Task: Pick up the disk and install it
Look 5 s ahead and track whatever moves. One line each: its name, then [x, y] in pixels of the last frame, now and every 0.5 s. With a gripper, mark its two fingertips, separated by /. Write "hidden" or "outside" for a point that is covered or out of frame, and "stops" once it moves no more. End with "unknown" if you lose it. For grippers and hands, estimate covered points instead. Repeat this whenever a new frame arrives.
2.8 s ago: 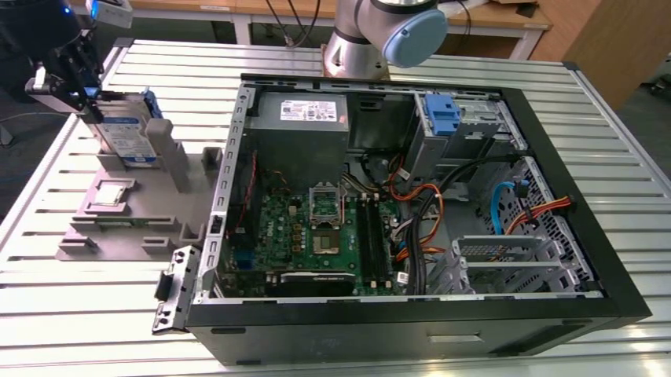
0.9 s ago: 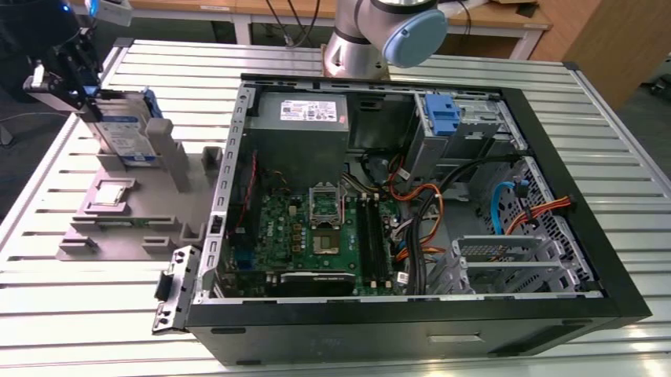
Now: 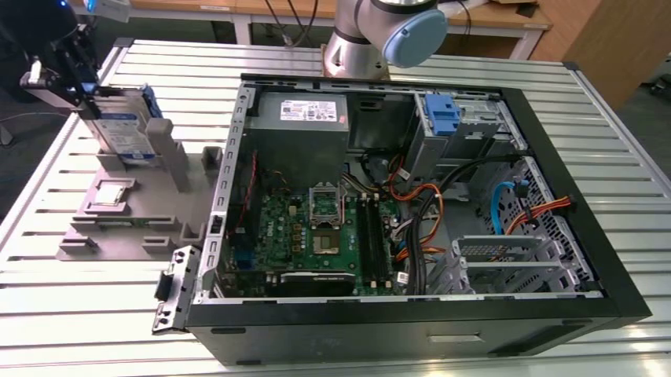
hard disk in blue caddy: [125, 125] [123, 123] [122, 120] [121, 118] [120, 115] [119, 113] [117, 111] [117, 109] [115, 107] stops
gripper: [99, 106]/[92, 119] [98, 104]/[91, 117] [97, 101]/[89, 114] [95, 99]/[88, 111] [93, 96]/[86, 108] [92, 93]/[84, 106] [90, 90]/[82, 103] [88, 88]/[81, 100] [87, 85]/[79, 98] [85, 82]/[77, 95] [83, 79]/[75, 92]

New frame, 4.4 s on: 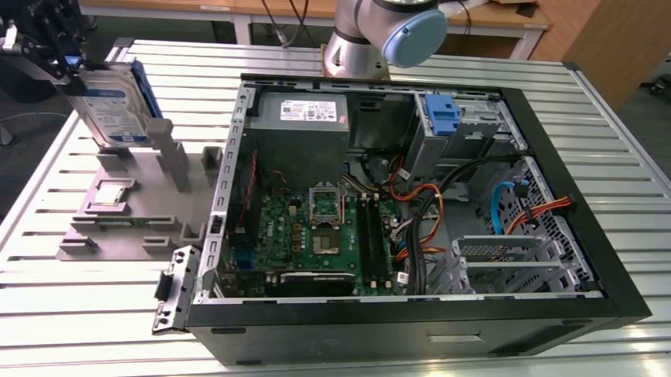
hard disk in blue caddy: [114, 105] [114, 102] [113, 99] [111, 97] [110, 93] [109, 90] [107, 87] [106, 84] stops
gripper: [86, 83]/[78, 96] [84, 80]/[76, 93] [82, 76]/[74, 89] [80, 73]/[71, 86] [78, 70]/[69, 83] [76, 66]/[67, 79] [73, 62]/[64, 75] [71, 58]/[62, 71] stops

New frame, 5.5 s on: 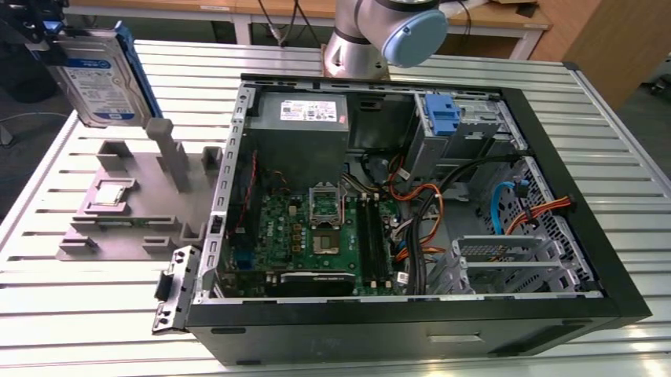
hard disk in blue caddy: [104, 79] [103, 77] [102, 76] [101, 75] [100, 74] [100, 73] [99, 72] [99, 70] [98, 68] stops
gripper: [68, 53]/[59, 66] [67, 52]/[58, 64] [66, 50]/[57, 62] [65, 49]/[56, 61] [65, 48]/[55, 60] [64, 46]/[54, 59] [63, 45]/[53, 57] [62, 43]/[53, 56] [61, 41]/[51, 54] stops

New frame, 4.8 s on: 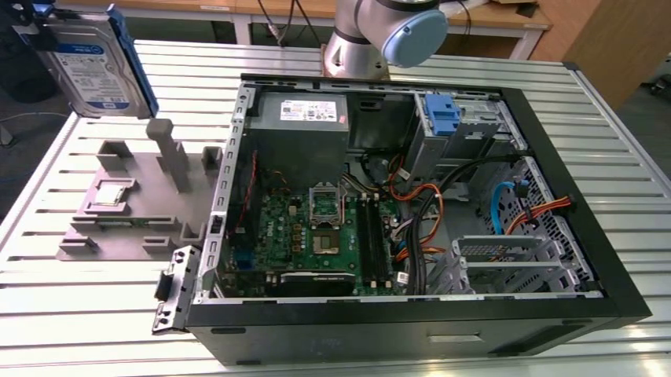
hard disk in blue caddy: [96, 66] [95, 62] [93, 60] [93, 59] [93, 59] [93, 57] [91, 55] [90, 53] [88, 51] [87, 48] [86, 46]
gripper: [59, 38]/[49, 51] [58, 35]/[47, 48] [56, 32]/[45, 45] [55, 31]/[45, 44] [55, 31]/[45, 43] [54, 29]/[44, 42] [53, 27]/[42, 40] [51, 24]/[41, 37] [49, 21]/[38, 33] [47, 18]/[36, 30] [46, 15]/[34, 27]

